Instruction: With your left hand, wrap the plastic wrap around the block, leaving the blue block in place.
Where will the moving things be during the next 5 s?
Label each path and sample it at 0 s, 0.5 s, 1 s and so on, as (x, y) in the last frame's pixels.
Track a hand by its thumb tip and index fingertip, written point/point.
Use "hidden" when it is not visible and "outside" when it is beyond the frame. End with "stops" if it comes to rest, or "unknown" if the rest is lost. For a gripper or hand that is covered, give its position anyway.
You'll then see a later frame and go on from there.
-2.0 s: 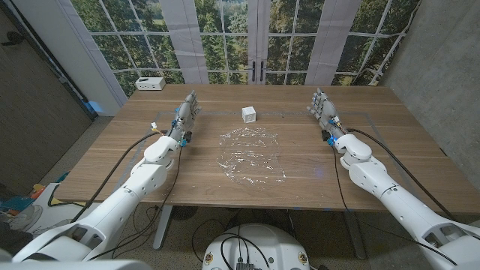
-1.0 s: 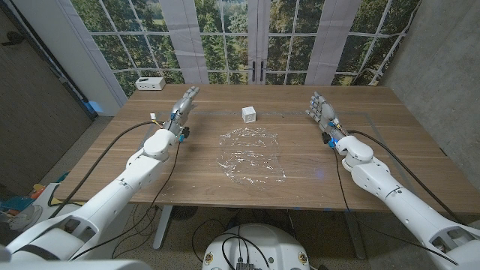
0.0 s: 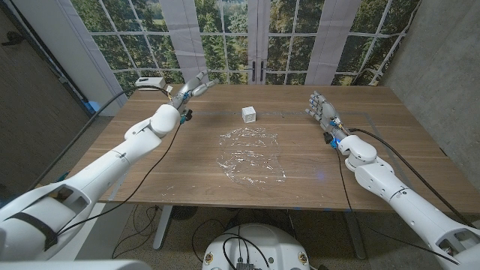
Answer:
left hand: (218, 81)/(208, 71) (227, 81)/(219, 68) (235, 84)/(227, 69) (242, 90)/(233, 73) (246, 94)/(240, 79) (249, 100)/(244, 84) (252, 106)/(249, 90) (252, 112)/(251, 96) (251, 116)/(252, 102) (250, 118)/(252, 106) (250, 118)/(252, 107)

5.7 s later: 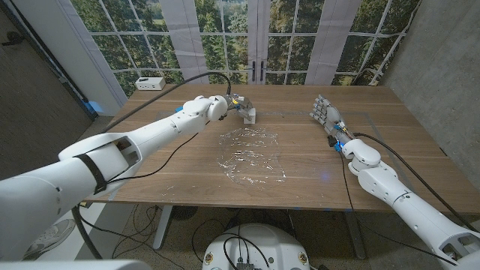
white block: (250, 116) (249, 115) (249, 112) (250, 110) (252, 110) (255, 116) (256, 126) (255, 136) (253, 146) stops
left hand: (249, 119)/(251, 110) (248, 118)/(250, 110) (247, 114)/(250, 106) (248, 113)/(252, 104) (249, 113)/(254, 104) (251, 119)/(258, 110) (251, 127)/(260, 119) (249, 136)/(259, 129) (247, 145)/(259, 137) stops
right hand: (311, 114)/(319, 95) (311, 114)/(320, 95) (311, 114)/(320, 94) (309, 114)/(318, 94) (307, 114)/(315, 95) (306, 113)/(313, 94) (304, 112)/(310, 93) stops

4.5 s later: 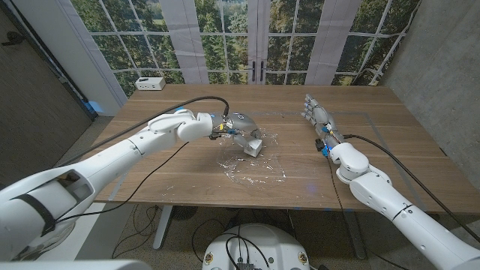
left hand: (247, 146)/(259, 139) (248, 148)/(259, 141) (249, 144)/(260, 136) (251, 142)/(261, 133) (254, 136)/(262, 127) (257, 126)/(265, 119) (260, 128)/(267, 121) (263, 131)/(269, 123) (266, 135)/(272, 128) (267, 138)/(274, 132) (269, 139)/(275, 135)
right hand: (301, 113)/(307, 94) (302, 113)/(307, 94) (302, 113)/(307, 94) (301, 113)/(307, 94) (302, 114)/(308, 94) (302, 114)/(309, 94) (304, 114)/(311, 95) (306, 114)/(314, 95) stops

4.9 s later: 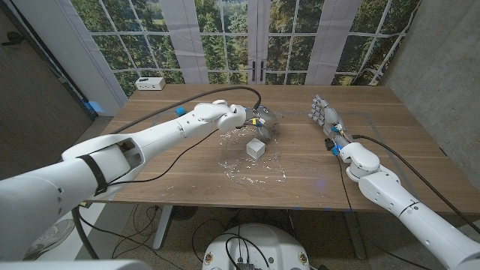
left hand: (269, 139)/(275, 135) (268, 137)/(273, 135) (266, 135)/(271, 132) (265, 137)/(270, 133) (264, 139)/(268, 135) (267, 137)/(269, 130) (268, 130)/(268, 122) (261, 126)/(262, 120) (258, 125)/(260, 120) (261, 119)/(264, 115) (257, 119)/(262, 115)

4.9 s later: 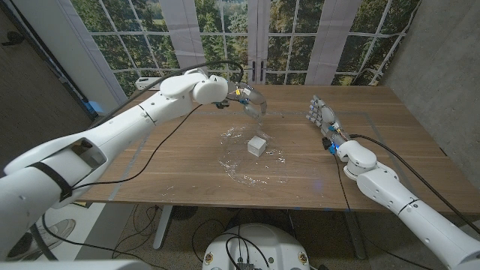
left hand: (258, 118)/(263, 114) (254, 121)/(261, 119) (250, 125)/(260, 123) (249, 126)/(258, 125) (251, 128)/(256, 124) (253, 133)/(257, 130) (253, 141)/(258, 137) (252, 144)/(258, 142) (255, 142)/(261, 140) (258, 139)/(264, 137) (253, 142)/(261, 137)

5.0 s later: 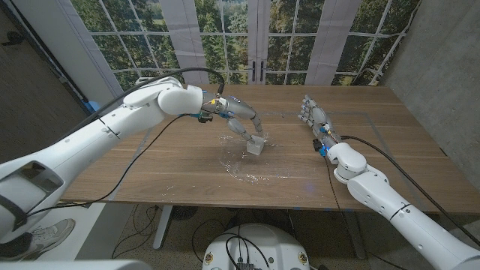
clear plastic wrap: (252, 157) (252, 157) (252, 157) (252, 157) (253, 157) (254, 157) (255, 157) (257, 156) (258, 153) (259, 149) (260, 146)
left hand: (253, 142)/(261, 137) (241, 151)/(254, 144) (233, 156)/(249, 151) (231, 165)/(243, 155) (231, 171)/(242, 159) (234, 172)/(243, 163) (236, 166)/(244, 160) (241, 155)/(247, 151) (240, 146)/(246, 141) (240, 140)/(247, 134) (245, 135)/(252, 129)
right hand: (299, 116)/(306, 95) (295, 120)/(304, 100) (295, 121)/(304, 102) (294, 121)/(303, 103) (294, 122)/(302, 104) (295, 124)/(304, 105) (295, 124)/(305, 106) stops

